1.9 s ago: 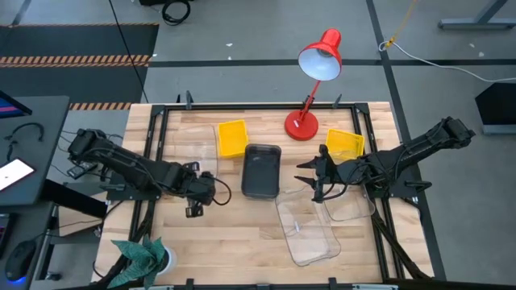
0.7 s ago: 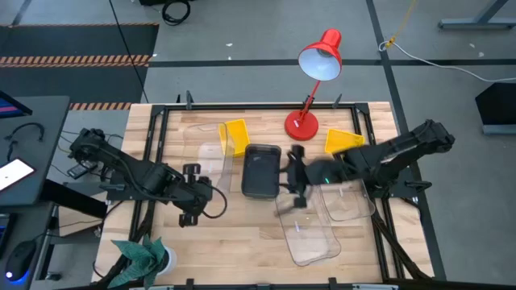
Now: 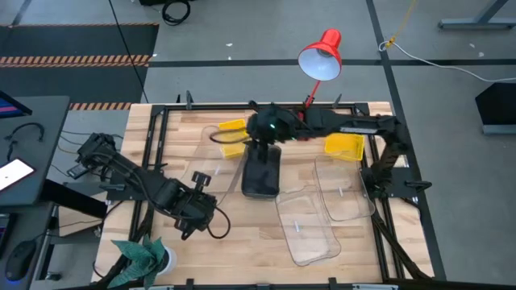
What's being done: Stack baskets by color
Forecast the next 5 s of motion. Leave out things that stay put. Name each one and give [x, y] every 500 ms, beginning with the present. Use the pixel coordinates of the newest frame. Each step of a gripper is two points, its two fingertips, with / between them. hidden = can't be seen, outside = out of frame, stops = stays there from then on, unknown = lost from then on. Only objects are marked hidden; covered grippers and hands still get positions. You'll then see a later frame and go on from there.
clear plastic bin: [214, 164] [220, 168] [227, 169] [233, 170] [240, 170] [246, 171] [253, 174] [268, 180] [283, 196] [298, 214] [309, 229]
robot's left gripper: [205, 201]/[205, 201] [207, 198]/[207, 198] [211, 192]/[211, 192] [213, 193]/[213, 193] [223, 193]/[221, 195] [229, 189]/[223, 200] [226, 188]/[222, 202] [222, 192]/[219, 204] [220, 193]/[218, 204] stops
robot's right gripper: [244, 145]/[247, 135] [238, 139]/[241, 128] [246, 138]/[250, 127] [247, 135]/[249, 131] [248, 135]/[248, 134] [250, 138]/[250, 137] [256, 136]/[256, 136] [264, 136]/[264, 135] [280, 160]/[279, 159] [292, 178]/[292, 177] [296, 192]/[295, 191]

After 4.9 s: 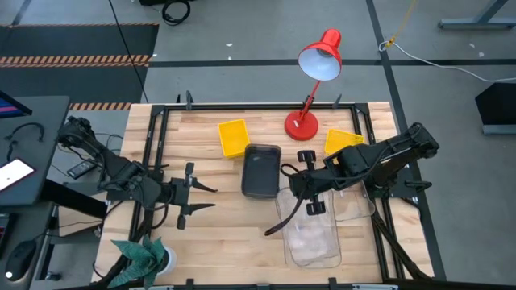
clear plastic bin: [309, 227] [310, 238] [309, 246] [308, 246] stops
clear plastic bin: [307, 226] [308, 231] [308, 245] [308, 246] stops
robot's left gripper: [217, 192]/[215, 204] [219, 186]/[218, 198] [222, 177]/[221, 189] [222, 176]/[222, 188] [220, 173]/[220, 184] [220, 163]/[222, 173] stops
robot's right gripper: [295, 188]/[295, 187] [294, 199]/[294, 198] [295, 212]/[294, 208] [299, 211]/[298, 202] [329, 212]/[330, 203] [338, 189]/[340, 180] [339, 165]/[341, 156] [335, 157]/[336, 149] [331, 157]/[331, 155] [338, 154]/[338, 153] [342, 149]/[342, 149]

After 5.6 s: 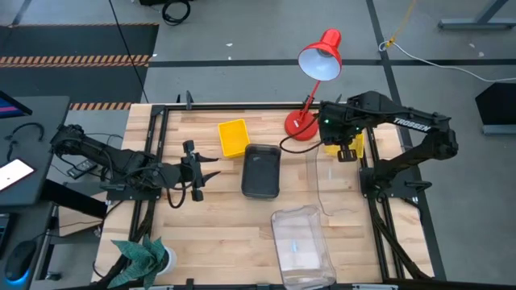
clear plastic bin: [303, 247] [302, 248] [302, 248] [302, 248] [302, 248] [303, 248] [310, 246] [326, 242] [337, 234] stops
clear plastic bin: [303, 247] [302, 248] [302, 248] [302, 248] [302, 248] [303, 248] [310, 246] [326, 242] [336, 234] stops
clear plastic bin: [334, 179] [326, 180] [318, 180] [307, 214] [306, 238] [313, 244] [320, 242] [332, 238] [339, 232] stops
robot's left gripper: [218, 161]/[220, 171] [219, 161]/[220, 172] [219, 162]/[220, 173] [219, 169]/[220, 179] [220, 168]/[221, 179] [220, 168]/[221, 179] [219, 166]/[220, 176] [220, 166]/[222, 177] [221, 166]/[222, 176] [223, 170]/[223, 180] [231, 180]/[231, 192]
robot's right gripper: [333, 143]/[333, 143] [331, 134]/[331, 134] [329, 145]/[329, 145] [315, 171]/[315, 171] [314, 197]/[314, 197] [315, 203]/[315, 203] [312, 201]/[312, 201] [315, 194]/[315, 194] [322, 196]/[321, 196] [324, 202]/[322, 200] [328, 203]/[323, 194]

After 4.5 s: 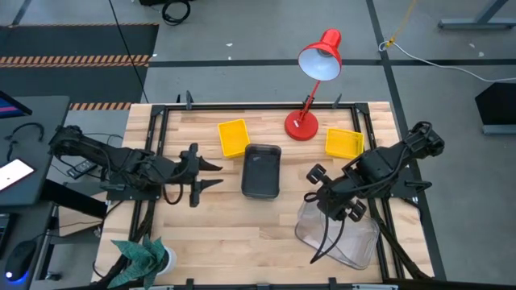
clear plastic bin: [339, 232] [337, 230] [337, 230] [338, 230] [342, 230] [346, 229] [351, 229] [347, 229] [344, 229] stops
robot's left gripper: [223, 170]/[223, 180] [231, 180]/[231, 192] [231, 181]/[231, 192] [230, 181]/[230, 192] [231, 181]/[230, 192] [231, 181]/[230, 192] [230, 181]/[230, 191] [230, 180]/[230, 191] [228, 181]/[229, 192] [231, 182]/[231, 193] [227, 181]/[228, 190]
robot's right gripper: [324, 202]/[322, 200] [328, 203]/[323, 194] [334, 196]/[335, 185] [331, 199]/[334, 189] [324, 194]/[325, 191] [325, 187]/[325, 187] [330, 195]/[330, 194] [327, 199]/[327, 199] [327, 195]/[327, 193] [325, 184]/[326, 176] [326, 158]/[328, 152]

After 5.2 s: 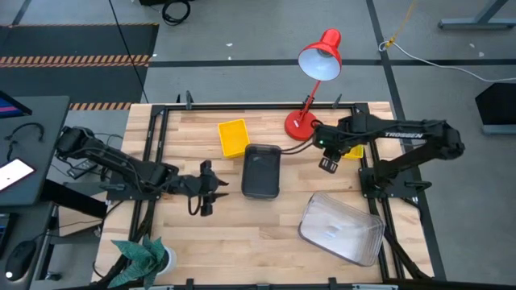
yellow basket: [344, 143] [344, 143] [344, 143] [344, 143] [344, 143] [345, 142] [344, 140] [344, 139] [345, 141] [347, 147] [325, 142]
robot's left gripper: [228, 185]/[229, 194] [226, 193]/[227, 201] [225, 196]/[225, 204] [224, 197]/[224, 205] [223, 198]/[223, 207] [223, 199]/[223, 207] [223, 199]/[223, 207] [223, 199]/[224, 207] [223, 199]/[224, 208] [224, 197]/[224, 205] [229, 193]/[229, 202]
robot's right gripper: [328, 155]/[330, 151] [322, 150]/[327, 145] [326, 154]/[333, 149] [329, 156]/[334, 150] [333, 158]/[337, 152] [335, 161]/[339, 156] [336, 157]/[339, 152] [336, 157]/[341, 146] [336, 159]/[339, 151] [337, 157]/[337, 157] [321, 154]/[321, 154]

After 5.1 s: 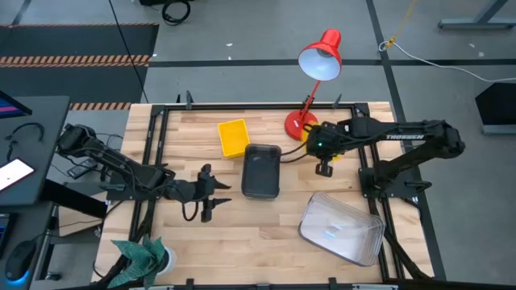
yellow basket: [321, 141] [281, 155] [266, 170] [257, 193] [251, 226] [248, 235] [248, 235] [246, 233] [239, 229] [228, 218] [221, 196]
robot's left gripper: [230, 189]/[231, 199] [230, 180]/[231, 193] [233, 174]/[233, 185] [228, 192]/[225, 207] [217, 217]/[212, 230] [221, 228]/[216, 242] [235, 228]/[230, 243] [238, 241]/[233, 250] [235, 243]/[235, 244] [219, 237]/[219, 237] [212, 203]/[212, 204]
robot's right gripper: [315, 154]/[315, 154] [286, 170]/[286, 169] [272, 183]/[272, 183] [269, 202]/[269, 202] [264, 241]/[264, 241] [261, 248]/[261, 248] [261, 248]/[261, 248] [261, 246]/[261, 246] [261, 244]/[257, 241] [274, 235]/[268, 226] [275, 236]/[271, 226]

